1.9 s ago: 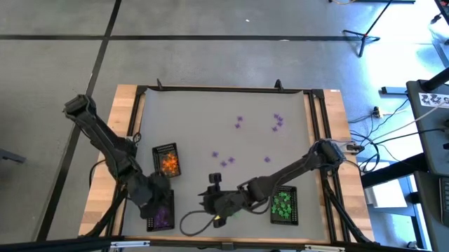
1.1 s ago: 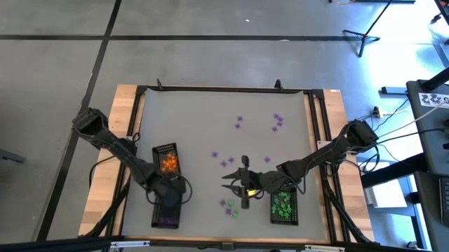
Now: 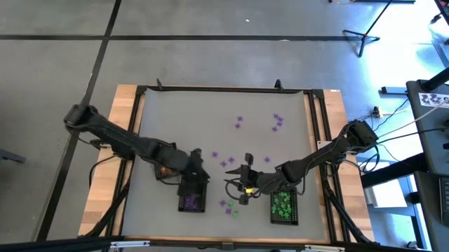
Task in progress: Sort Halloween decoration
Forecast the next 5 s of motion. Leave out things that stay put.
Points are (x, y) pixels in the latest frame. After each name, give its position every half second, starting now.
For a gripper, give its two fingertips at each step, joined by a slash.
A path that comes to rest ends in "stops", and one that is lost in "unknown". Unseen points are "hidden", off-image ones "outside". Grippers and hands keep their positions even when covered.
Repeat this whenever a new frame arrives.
purple spider decoration: (267, 160) (267, 160) hidden hidden (267, 160) (267, 160) hidden (223, 165) (199, 185) (196, 188) (196, 188)
robot's left gripper: (210, 179)/(209, 183) (193, 162)/(193, 166) (190, 160)/(190, 164) stops
robot's right gripper: (224, 179)/(225, 173) (237, 165)/(240, 160) (255, 161)/(257, 156) (269, 159)/(273, 153) (269, 160)/(274, 155) (266, 161)/(271, 155) (261, 154)/(262, 153) (227, 165)/(227, 165) (201, 186)/(201, 184) (205, 175)/(207, 164) (236, 140)/(239, 134)

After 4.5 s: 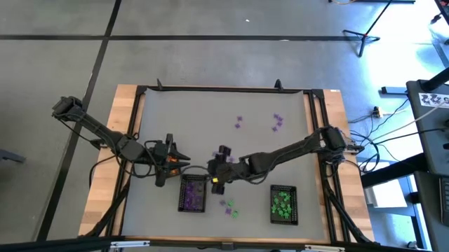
purple spider decoration: (274, 129) hidden hidden hidden hidden (232, 165) (213, 179) (198, 192) (196, 196) stops
robot's right gripper: (205, 175)/(207, 164) (236, 140)/(239, 134) (272, 129)/(277, 126) (273, 130)/(278, 127) (272, 131)/(272, 131) (244, 147)/(244, 147) (217, 179)/(217, 179) (195, 193)/(195, 189) (213, 200)/(216, 192) (230, 217)/(234, 212) (229, 214)/(234, 209)

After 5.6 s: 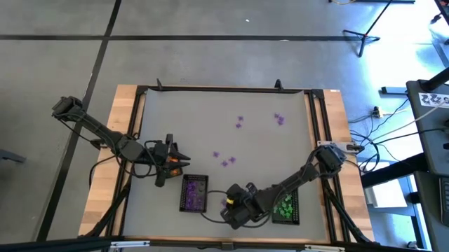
robot's right gripper: (228, 202)/(233, 197) (222, 201)/(227, 196) (225, 199)/(231, 195) (229, 195)/(235, 190) (235, 197)/(240, 194) (248, 193)/(250, 192) (258, 209)/(259, 208) (250, 196)/(250, 196) (281, 202)/(282, 202) (277, 206)/(284, 203) (242, 205)/(247, 201)

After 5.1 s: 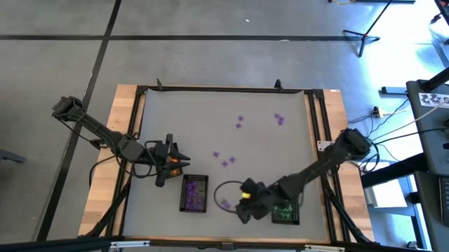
green spider decoration: (236, 211) (236, 211) hidden hidden hidden hidden hidden hidden hidden (283, 200) (283, 200)
robot's right gripper: (237, 207)/(241, 202) (239, 212)/(243, 206) (232, 211)/(234, 203) (237, 211)/(238, 204) (242, 204)/(242, 202) (249, 201)/(249, 200) (270, 196)/(270, 195) (278, 208)/(279, 207) (282, 203)/(287, 199) (268, 184)/(274, 178) (256, 145)/(259, 139)

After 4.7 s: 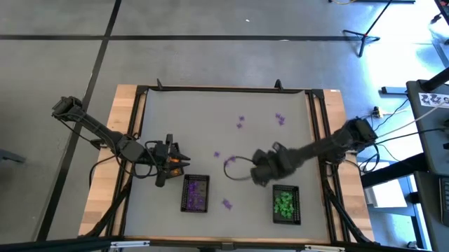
purple spider decoration: (281, 122) (281, 122) hidden hidden hidden hidden hidden hidden hidden (263, 131) (263, 131)
purple spider decoration: (282, 118) hidden hidden hidden hidden hidden hidden hidden (231, 155) (216, 167) (197, 185)
robot's right gripper: (262, 167)/(266, 161) (257, 134)/(260, 129) (279, 126)/(283, 122) (281, 123)/(285, 119) (278, 127)/(282, 123) (273, 123)/(277, 118) (276, 125)/(280, 121) (275, 126)/(275, 125) (248, 137)/(248, 137) (219, 173)/(219, 173) (194, 186)/(194, 186)

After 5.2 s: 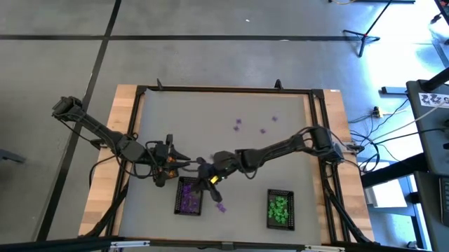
purple spider decoration: (274, 118) (274, 118) (274, 118) hidden hidden hidden hidden hidden hidden (201, 181) (194, 190)
robot's right gripper: (190, 190)/(190, 190) (198, 188)/(197, 182) (222, 166)/(221, 161) (259, 123)/(260, 121) (273, 118)/(275, 117) (271, 121)/(277, 116) (272, 121)/(272, 121) (258, 126)/(258, 126) (233, 152)/(233, 152) (205, 181)/(205, 181) (198, 191)/(197, 187)

